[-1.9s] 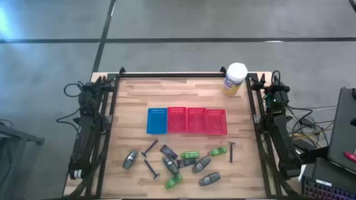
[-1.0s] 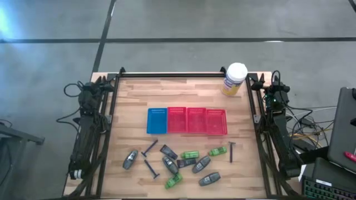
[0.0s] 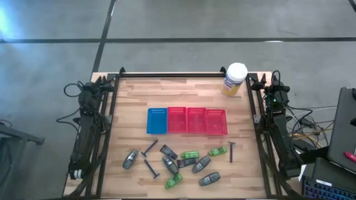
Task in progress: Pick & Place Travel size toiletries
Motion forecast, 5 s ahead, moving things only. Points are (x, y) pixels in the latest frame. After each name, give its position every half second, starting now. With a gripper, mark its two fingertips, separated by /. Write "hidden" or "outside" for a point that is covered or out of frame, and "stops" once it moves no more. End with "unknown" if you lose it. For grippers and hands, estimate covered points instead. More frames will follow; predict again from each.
dark disposable razor: (231, 152) (231, 152) (231, 152) (231, 152) (231, 152) (231, 152) (231, 152) (232, 153) (233, 153) (227, 146) (221, 131)
robot's right gripper: (264, 74)/(273, 76) (265, 74)/(273, 76) (254, 75)/(257, 77) (236, 99)/(232, 98) (221, 121)/(222, 120) (224, 145)/(234, 143) (228, 154)/(238, 153) (229, 155)/(234, 154) (232, 153)/(234, 153) (230, 153)/(230, 153) (217, 121)/(218, 121)

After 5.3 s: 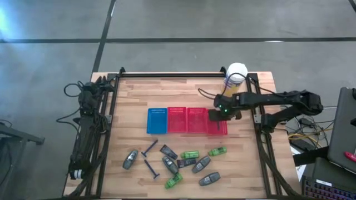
robot's left gripper: (102, 77)/(105, 76) (102, 77)/(105, 76) (102, 77)/(105, 76) (102, 77)/(105, 76) (101, 76)/(104, 76) (106, 77)/(106, 75) (121, 69)/(122, 69) (146, 116)/(147, 118) (145, 137)/(145, 141) (146, 151)/(146, 155) (146, 150)/(148, 154)
robot's right gripper: (216, 121)/(217, 121) (212, 120)/(217, 119) (203, 116)/(211, 114) (198, 114)/(204, 112) (196, 121)/(202, 117) (195, 122)/(202, 119) (195, 123)/(201, 119) (195, 123)/(202, 119) (196, 123)/(202, 119) (200, 123)/(206, 118) (202, 122)/(209, 113)

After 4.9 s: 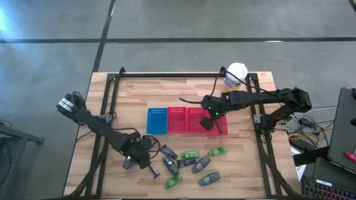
dark disposable razor: (150, 148) (150, 148) (150, 147) (152, 146) (163, 126) (171, 120) (178, 119) (184, 117) (186, 116) (186, 116) (193, 110)
robot's left gripper: (146, 150)/(148, 154) (147, 145)/(149, 150) (147, 146)/(149, 149) (149, 148)/(150, 149) (164, 126)/(164, 127) (176, 120)/(177, 121) (183, 117)/(183, 118) (183, 118)/(183, 119) (184, 118)/(184, 119) (184, 118)/(184, 119) (180, 115)/(182, 123)
robot's right gripper: (202, 123)/(209, 114) (203, 122)/(209, 112) (204, 123)/(210, 113) (200, 126)/(205, 116) (190, 120)/(189, 106) (189, 120)/(187, 106) (189, 121)/(188, 107) (188, 119)/(187, 111) (187, 118)/(188, 113) (188, 115)/(188, 114) (200, 107)/(200, 106)

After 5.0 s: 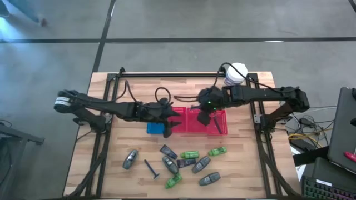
dark disposable razor: (193, 110) hidden hidden (211, 123) stops
dark disposable razor: (151, 169) (151, 169) (151, 169) (151, 169) (151, 169) (151, 169) (151, 169) (151, 168) (165, 131) (176, 107) (180, 105)
robot's left gripper: (180, 115)/(182, 123) (177, 113)/(179, 120) (176, 112)/(177, 120) (172, 114)/(174, 121) (146, 151)/(142, 156) (151, 160)/(146, 165) (151, 165)/(146, 169) (148, 166)/(148, 166) (165, 130)/(165, 131) (176, 109)/(176, 110) (183, 107)/(183, 108)
robot's right gripper: (200, 107)/(200, 106) (222, 116)/(223, 116) (219, 117)/(220, 117) (216, 121)/(221, 120) (214, 121)/(222, 116) (214, 123)/(222, 118) (215, 124)/(222, 119) (215, 126)/(222, 120) (204, 120)/(209, 114) (191, 105)/(195, 96) (183, 104)/(187, 94)

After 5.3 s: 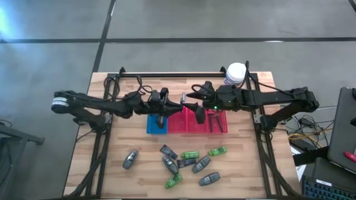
dark disposable razor: (182, 104) (184, 103) (186, 103) (188, 103) (189, 103) hidden (215, 120) (214, 121) (214, 123) hidden hidden
robot's left gripper: (184, 106)/(184, 107) (184, 105)/(184, 106) (187, 106)/(187, 107) (189, 107)/(189, 108) (189, 106)/(189, 109) (182, 113)/(183, 118) (178, 115)/(179, 120) (174, 122)/(174, 127) (147, 140)/(148, 145) (132, 149)/(136, 152) (127, 152)/(135, 159)
robot's right gripper: (183, 105)/(186, 97) (184, 108)/(187, 99) (183, 106)/(186, 98) (184, 105)/(186, 100) (188, 100)/(188, 99) (212, 107)/(213, 107) (214, 120)/(215, 120) (212, 122)/(217, 120) (212, 123)/(221, 120) (212, 125)/(221, 120) (214, 128)/(223, 121)

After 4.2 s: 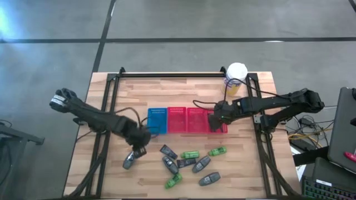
grey toiletry bottle: (130, 159) (130, 159) (129, 159) (129, 158) (135, 149) (148, 120) (155, 121) (156, 124) stops
robot's left gripper: (139, 144)/(141, 148) (127, 151)/(133, 155) (124, 154)/(133, 161) (123, 158)/(131, 165) (138, 154)/(143, 157) (150, 118)/(156, 119) (153, 122)/(160, 123) (158, 121)/(163, 126) (156, 129)/(160, 135) (153, 137)/(157, 144) (153, 139)/(156, 146)
robot's right gripper: (212, 124)/(221, 120) (213, 126)/(221, 121) (215, 128)/(223, 121) (215, 127)/(223, 121) (213, 124)/(222, 119) (213, 121)/(222, 116) (212, 121)/(222, 116) (218, 142)/(220, 132) (223, 159)/(218, 147) (216, 165)/(208, 154) (211, 167)/(204, 157)

